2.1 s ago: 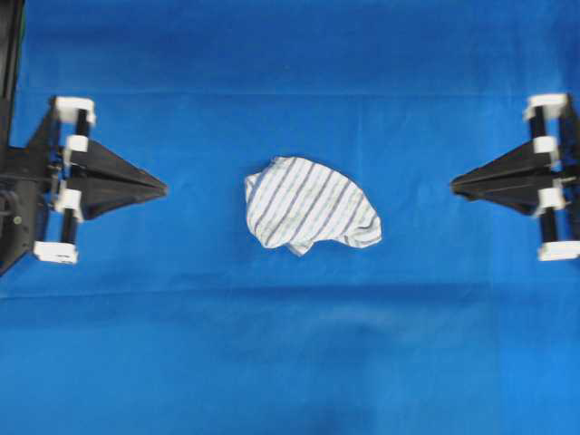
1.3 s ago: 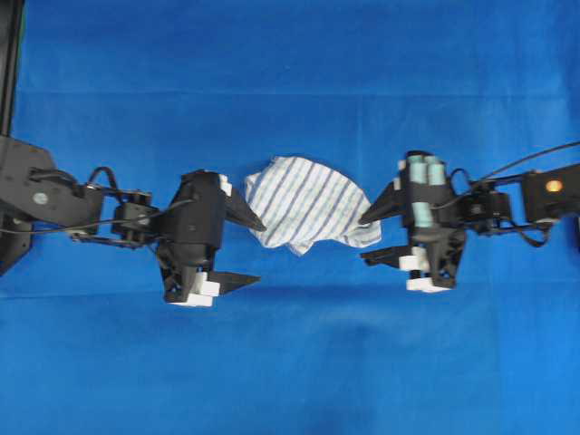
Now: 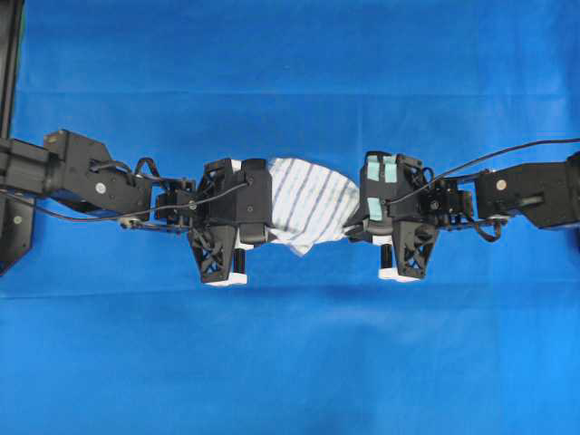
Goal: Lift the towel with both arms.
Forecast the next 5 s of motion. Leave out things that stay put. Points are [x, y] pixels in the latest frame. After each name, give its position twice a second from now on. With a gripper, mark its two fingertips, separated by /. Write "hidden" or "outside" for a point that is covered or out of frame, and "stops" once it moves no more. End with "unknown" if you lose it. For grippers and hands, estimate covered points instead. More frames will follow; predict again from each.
blue and white striped towel: [307, 205] [298, 214] [294, 190] [292, 156] [303, 168] [338, 213] [338, 213] [338, 213] [338, 213] [338, 216] [337, 222]
robot's left gripper: [281, 232]/[281, 237] [282, 209]/[282, 215] [243, 146]/[243, 154] [221, 120]/[220, 129] [221, 70]/[216, 164] [231, 101]/[228, 187] [282, 160]/[279, 230] [293, 206]/[288, 264] [293, 213]/[290, 266] [292, 237]/[292, 241] [292, 231]/[292, 236]
robot's right gripper: [348, 240]/[348, 220] [344, 214]/[344, 190] [377, 150]/[377, 117] [387, 126]/[388, 90] [383, 151]/[385, 65] [382, 171]/[387, 86] [389, 223]/[392, 158] [394, 256]/[394, 201] [388, 264]/[387, 211] [385, 245]/[385, 226] [380, 241]/[380, 222]

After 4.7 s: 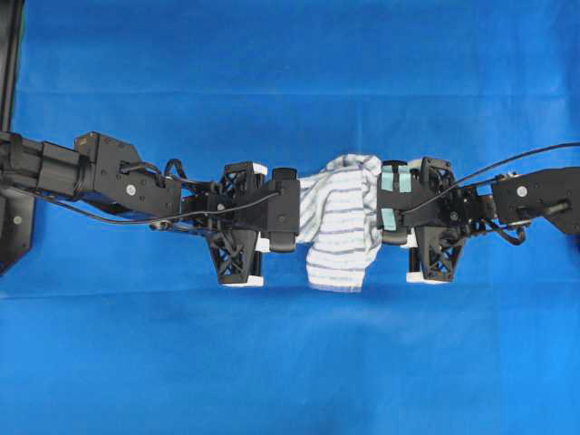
blue and white striped towel: [338, 217] [335, 227] [304, 183] [283, 146] [278, 134] [284, 167] [295, 218] stops
robot's left gripper: [292, 236]/[292, 241] [290, 228]/[290, 234] [258, 203]/[257, 210] [210, 131]/[210, 139] [211, 122]/[211, 131] [209, 65]/[205, 162] [232, 109]/[228, 193] [254, 179]/[248, 248] [258, 216]/[251, 275] [254, 230]/[247, 281] [251, 250]/[250, 254]
robot's right gripper: [385, 244]/[385, 226] [373, 229]/[374, 208] [348, 184]/[350, 158] [339, 114]/[344, 81] [342, 110]/[347, 76] [339, 135]/[355, 38] [347, 165]/[362, 83] [348, 231]/[357, 167] [331, 265]/[337, 210] [329, 270]/[334, 218] [330, 249]/[332, 233]

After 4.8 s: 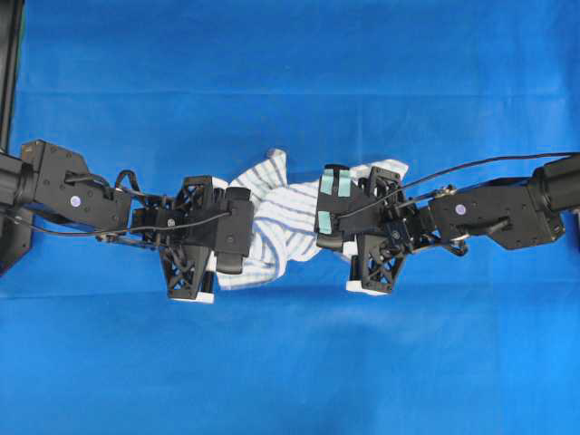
blue and white striped towel: [296, 217] [296, 216] [290, 209] [285, 159] [275, 117] [275, 124] [274, 177] [274, 188] stops
robot's left gripper: [251, 249]/[249, 260] [251, 249]/[251, 253] [244, 227]/[243, 233] [204, 150]/[204, 156] [167, 108]/[167, 116] [162, 103]/[161, 110] [148, 46]/[142, 148] [177, 96]/[170, 184] [223, 177]/[214, 247] [242, 216]/[233, 276] [252, 225]/[244, 279]
robot's right gripper: [330, 250]/[332, 233] [330, 248]/[331, 232] [339, 208]/[342, 189] [365, 132]/[371, 107] [389, 77]/[397, 47] [390, 86]/[397, 56] [381, 124]/[405, 23] [378, 147]/[401, 59] [355, 214]/[370, 148] [336, 257]/[343, 199] [330, 265]/[335, 212]

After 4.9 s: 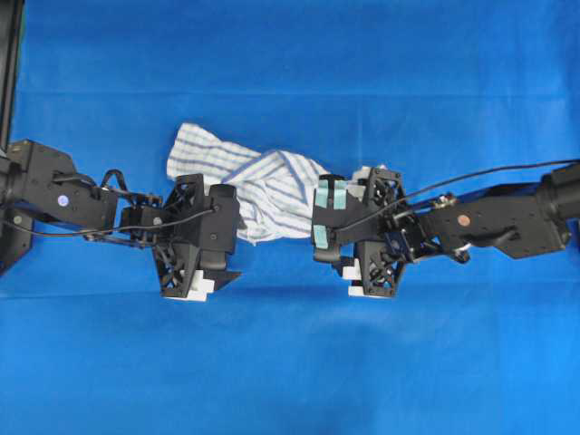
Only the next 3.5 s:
blue and white striped towel: [274, 188] [274, 188] [274, 189] [292, 200] [295, 146] [278, 120] [280, 122] [364, 201]
robot's left gripper: [251, 226]/[242, 281] [251, 223]/[247, 265] [246, 224]/[246, 228] [234, 200]/[233, 205] [183, 135]/[183, 141] [152, 102]/[151, 110] [153, 96]/[153, 106] [140, 47]/[135, 146]
robot's right gripper: [331, 267]/[336, 212] [327, 260]/[331, 218] [330, 242]/[331, 224] [346, 190]/[351, 168] [376, 116]/[384, 88] [385, 80]/[394, 48] [386, 81]/[395, 48] [382, 114]/[408, 21]

